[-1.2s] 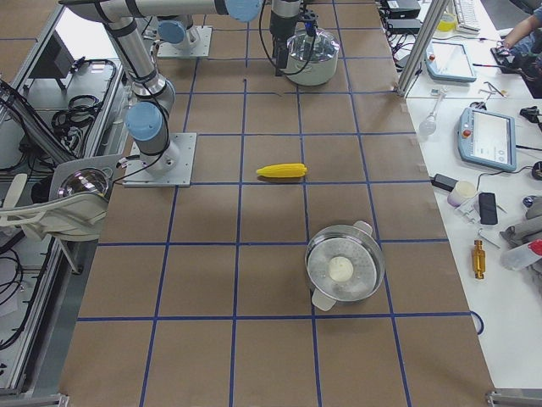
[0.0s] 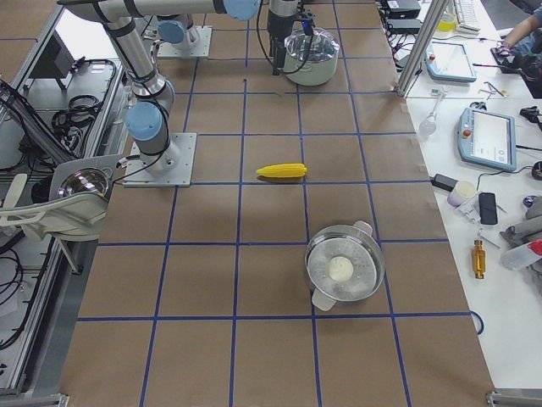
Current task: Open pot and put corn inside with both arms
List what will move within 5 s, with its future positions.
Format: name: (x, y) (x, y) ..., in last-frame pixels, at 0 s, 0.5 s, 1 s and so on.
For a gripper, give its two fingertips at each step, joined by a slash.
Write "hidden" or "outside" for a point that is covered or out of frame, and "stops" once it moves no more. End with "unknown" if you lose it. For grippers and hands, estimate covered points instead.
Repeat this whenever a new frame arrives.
yellow corn cob: (282, 171) (282, 171) (282, 171) (282, 171) (282, 171) (282, 171) (282, 171) (282, 171) (282, 171) (293, 150) (308, 121)
glass pot lid: (311, 44) (311, 44) (311, 44) (311, 44) (311, 44) (311, 44) (311, 44) (313, 30) (315, 15) hidden hidden
left gripper: (276, 75)/(276, 68) (275, 76)/(275, 69) (274, 76)/(274, 70) (274, 81)/(275, 74) (280, 102)/(281, 95) (294, 145)/(295, 138) (291, 167)/(291, 159) (291, 172)/(291, 164) (291, 176)/(291, 168) (302, 155)/(302, 147) (317, 126)/(317, 117)
right gripper: outside outside outside outside (318, 25)/(318, 19) (317, 34)/(317, 28) (315, 39)/(315, 34) (316, 24)/(316, 20) (317, 8)/(317, 5) outside outside

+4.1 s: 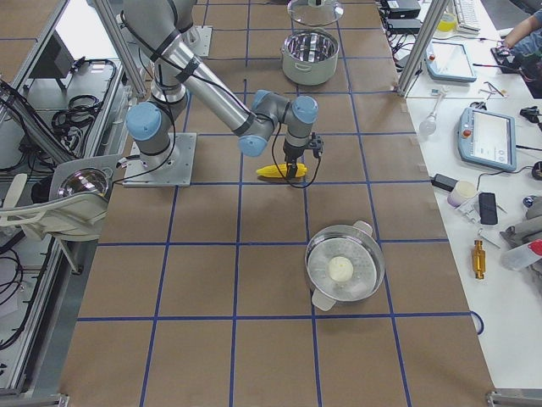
yellow corn cob: (282, 171) (297, 143) (312, 114) (323, 86) (320, 58) (317, 40) (314, 39) (312, 41) (311, 47) (310, 52) (310, 56)
glass pot lid: (315, 11) hidden hidden hidden hidden (302, 26) (302, 27) (302, 27) hidden hidden hidden
left gripper: (291, 177)/(291, 169) (306, 148)/(306, 139) (320, 119)/(320, 110) (330, 90)/(330, 81) (327, 63)/(327, 55) (324, 44)/(324, 37) (321, 45)/(321, 37) (319, 50)/(319, 42) (319, 62)/(319, 54) (320, 74)/(320, 66) (314, 81)/(314, 74)

